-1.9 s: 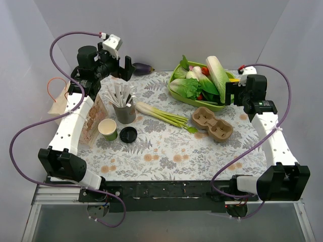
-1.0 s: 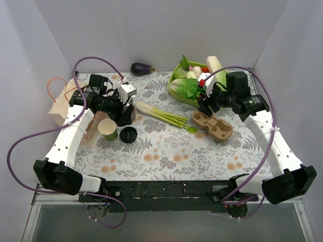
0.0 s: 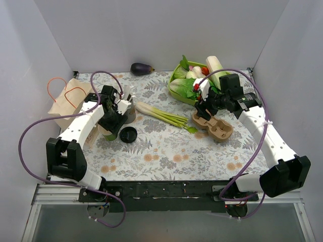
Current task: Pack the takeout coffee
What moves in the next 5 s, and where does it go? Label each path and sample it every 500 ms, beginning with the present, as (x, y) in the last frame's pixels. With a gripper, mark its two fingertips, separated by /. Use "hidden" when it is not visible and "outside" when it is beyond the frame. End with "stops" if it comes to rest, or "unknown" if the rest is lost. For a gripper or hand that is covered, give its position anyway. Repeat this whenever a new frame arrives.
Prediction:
green paper cup: (108, 130) (108, 130) (112, 135) (139, 139) (146, 139) (153, 138) (158, 138) stops
robot's left gripper: (108, 130)/(116, 135) (110, 134)/(114, 136) (111, 135)/(112, 135) (140, 142)/(141, 143) (156, 137)/(156, 138) (159, 140)/(159, 141) (164, 130)/(166, 142) (131, 117)/(142, 132) (127, 129)/(136, 138) (129, 137)/(134, 143) (131, 138)/(135, 142)
robot's right gripper: (196, 114)/(202, 103) (196, 116)/(202, 105) (197, 116)/(203, 105) (201, 105)/(209, 97) (211, 99)/(221, 93) (210, 100)/(220, 95) (209, 102)/(219, 96) stops

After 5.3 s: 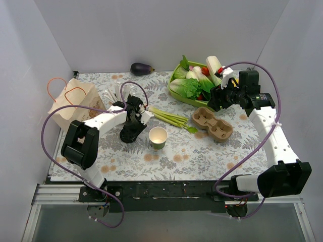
black cup lid: (128, 135) (128, 135) (128, 135) (129, 136) (130, 137) (131, 137) (131, 134) (134, 128) (153, 130) (162, 133) (161, 133)
robot's left gripper: (132, 138)/(134, 141) (132, 140)/(134, 141) (133, 140)/(134, 141) (133, 140)/(134, 141) (135, 141)/(136, 142) (136, 142)/(136, 143) (135, 141)/(135, 141) (137, 132)/(138, 132) (153, 132)/(153, 133) (161, 133)/(161, 133) (159, 132)/(159, 132)
robot's right gripper: (208, 104)/(218, 97) (208, 104)/(218, 98) (208, 104)/(218, 98) (208, 105)/(218, 98) (208, 106)/(218, 99) (207, 106)/(217, 100) (207, 106)/(217, 100) (203, 107)/(211, 99) (188, 120)/(191, 108) (181, 124)/(183, 114) (176, 130)/(177, 120)

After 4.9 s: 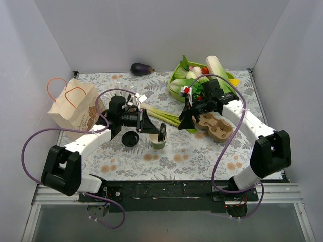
robot's left gripper: (160, 132)/(160, 132) (157, 132)/(157, 131) (155, 133)/(155, 133) (153, 133)/(154, 132) (150, 132)/(153, 131) (148, 130)/(151, 129) (148, 130)/(151, 129) (147, 131)/(151, 129) (147, 133)/(151, 132) stops
robot's right gripper: (177, 128)/(179, 118) (170, 130)/(171, 121) (163, 132)/(164, 123) (159, 130)/(161, 122) (157, 131)/(159, 122) (156, 131)/(159, 122) (156, 131)/(159, 122) (156, 130)/(159, 122) (156, 130)/(159, 122) (157, 129)/(161, 121) (159, 129)/(163, 120)

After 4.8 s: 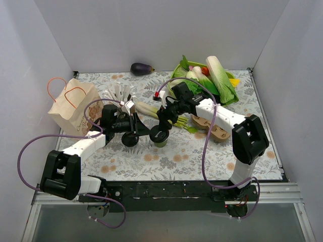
robot's right gripper: (158, 129)/(162, 120) (160, 128)/(164, 120) (162, 129)/(165, 120) (161, 130)/(165, 122) (162, 130)/(166, 121) (165, 129)/(168, 124) (165, 131)/(167, 127) (165, 133)/(167, 130) stops

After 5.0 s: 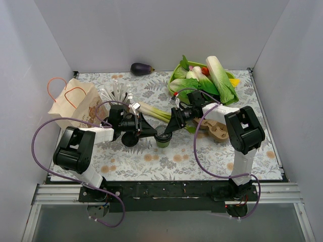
robot's left gripper: (154, 135)/(156, 132) (154, 135)/(156, 132) (152, 138)/(156, 133) (154, 141)/(159, 136) (157, 144)/(162, 138) (157, 145)/(162, 139) (156, 146)/(159, 138) (154, 146)/(157, 137) (154, 141)/(157, 133) (150, 136)/(155, 134) (137, 125)/(145, 133)
robot's right gripper: (165, 132)/(167, 132) (165, 132)/(168, 132) (165, 132)/(169, 132) (165, 131)/(169, 131) (163, 128)/(166, 128) (162, 129)/(165, 130) (163, 129)/(165, 132) (163, 130)/(165, 133) (162, 127)/(165, 129) (168, 123)/(170, 114) (172, 132)/(168, 116)

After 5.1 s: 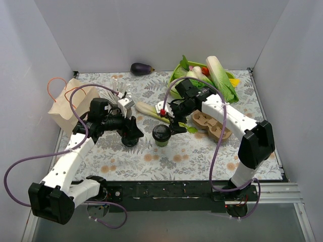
green paper cup: (161, 136) (160, 136) (160, 135) (161, 135) (161, 134) (161, 133) (163, 134) (195, 137) (217, 139) (237, 142) (256, 144)
black cup lid: (161, 133) (160, 133) (159, 132) (160, 131) (160, 130) (160, 130) (163, 131) (195, 133) (219, 136) (239, 139) (259, 141)
robot's left gripper: (135, 126)/(144, 134) (129, 125)/(139, 131) (128, 124)/(138, 129) (128, 125)/(139, 129) (129, 124)/(139, 129) (129, 124)/(139, 129) (129, 124)/(140, 128) (132, 125)/(141, 128) (135, 122)/(144, 124) (135, 121)/(144, 123) (136, 118)/(145, 121)
robot's right gripper: (171, 134)/(166, 118) (166, 135)/(160, 120) (165, 137)/(158, 123) (162, 138)/(155, 124) (161, 137)/(155, 122) (161, 136)/(156, 122) (163, 135)/(159, 123) (193, 138)/(192, 123) (234, 147)/(242, 136) (254, 139)/(266, 131) (252, 137)/(266, 129)

